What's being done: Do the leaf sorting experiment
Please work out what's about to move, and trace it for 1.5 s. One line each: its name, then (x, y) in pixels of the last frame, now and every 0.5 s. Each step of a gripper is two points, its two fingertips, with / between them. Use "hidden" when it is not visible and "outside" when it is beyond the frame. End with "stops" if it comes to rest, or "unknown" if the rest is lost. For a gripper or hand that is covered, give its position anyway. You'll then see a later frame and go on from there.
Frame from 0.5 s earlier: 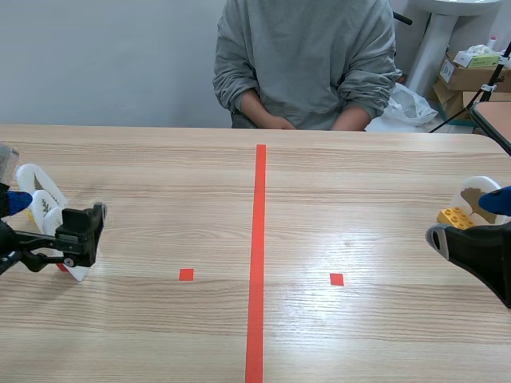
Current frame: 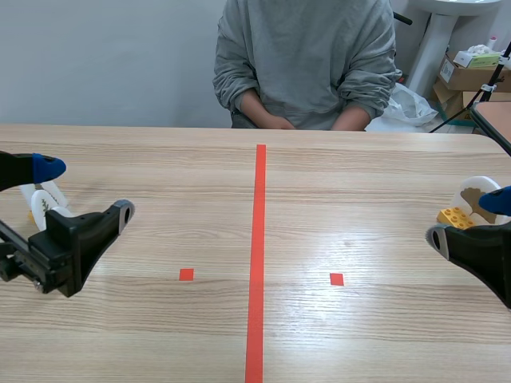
robot's left gripper: (67, 168)/(129, 202) (98, 189)/(158, 237) (99, 200)/(157, 244) (99, 201)/(157, 245)

